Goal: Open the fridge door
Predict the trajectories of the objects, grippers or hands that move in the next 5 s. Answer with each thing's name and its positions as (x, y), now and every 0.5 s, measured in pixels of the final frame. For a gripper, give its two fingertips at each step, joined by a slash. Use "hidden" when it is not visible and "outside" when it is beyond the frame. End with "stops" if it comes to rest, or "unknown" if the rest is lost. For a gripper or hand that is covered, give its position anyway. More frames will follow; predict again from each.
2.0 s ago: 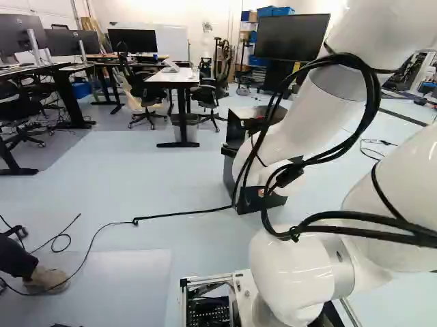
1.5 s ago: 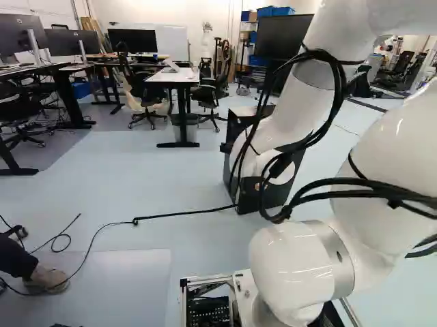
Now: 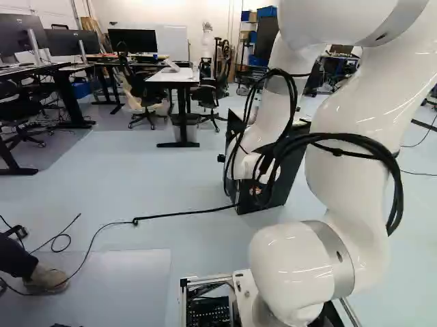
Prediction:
robot gripper: (238, 159)/(259, 159) (237, 160)/(257, 160) (236, 160)/(256, 160) (237, 160)/(255, 159) (238, 159)/(255, 157) (239, 159)/(255, 154) (241, 158)/(255, 150) (244, 158)/(254, 145) (247, 157)/(252, 142) (247, 155)/(250, 141) (247, 152)/(249, 139)

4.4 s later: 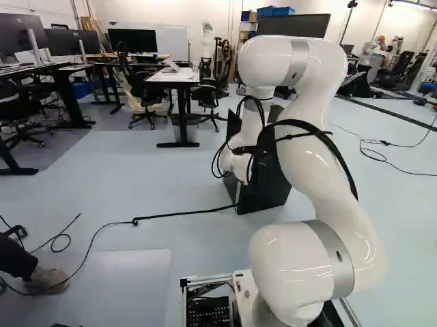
black fridge door: (270, 170) (270, 170) (270, 170) (270, 170) (271, 171) (273, 173) (282, 180) (290, 186) (294, 187) (298, 189) (299, 189)
black cord: (119, 223) (119, 223) (119, 223) (119, 223) (120, 223) (121, 223) (126, 223) (131, 224) (135, 225) (138, 227) (139, 227)
robot gripper: (247, 156)/(251, 141) (247, 153)/(249, 139) (247, 149)/(249, 137) (247, 147)/(249, 137) (249, 147)/(251, 138) (255, 151)/(257, 141) (271, 162)/(273, 152) (285, 172)/(288, 162) (293, 175)/(295, 165) (300, 178)/(302, 167) (301, 177)/(304, 166)

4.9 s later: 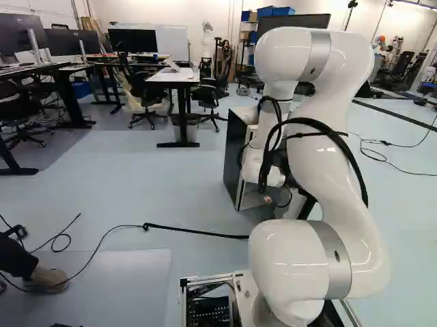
black fridge door: (299, 189) (299, 189) (299, 189) (299, 189) (301, 190) (306, 191) (312, 191) (317, 191) stops
black cord: (139, 227) (139, 227) (139, 227) (139, 227) (139, 227) (143, 229) (149, 233) (154, 237) (156, 239) stops
robot gripper: (301, 178)/(304, 168) (300, 173)/(303, 162) (300, 167)/(302, 156) (300, 163)/(303, 153) (309, 159)/(311, 148) (320, 156)/(323, 146) (331, 156)/(334, 145) (338, 156)/(341, 145) (340, 156)/(343, 145) stops

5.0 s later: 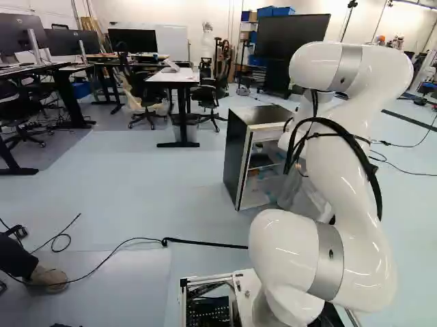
black fridge door: (320, 191) (326, 189) (329, 188) stops
black cord: (158, 241) (160, 242) (164, 246) stops
robot gripper: (342, 155)/(345, 144) (352, 154)/(355, 143) (357, 151)/(360, 140) (358, 146)/(361, 135) (350, 138)/(353, 127) (337, 131)/(341, 120) (322, 127)/(327, 117) (308, 131)/(316, 120) (299, 136)/(310, 126) (294, 138)/(307, 129) (283, 140)/(299, 133)

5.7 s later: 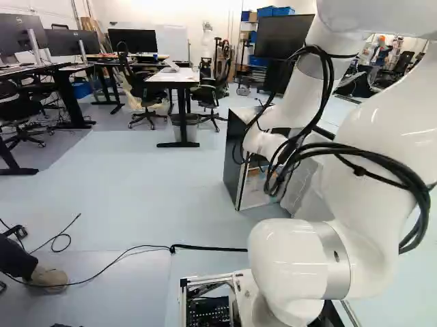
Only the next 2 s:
robot gripper: (268, 144)/(288, 139) (257, 151)/(281, 149) (252, 154)/(278, 154) (249, 157)/(276, 156) (247, 158)/(274, 158)

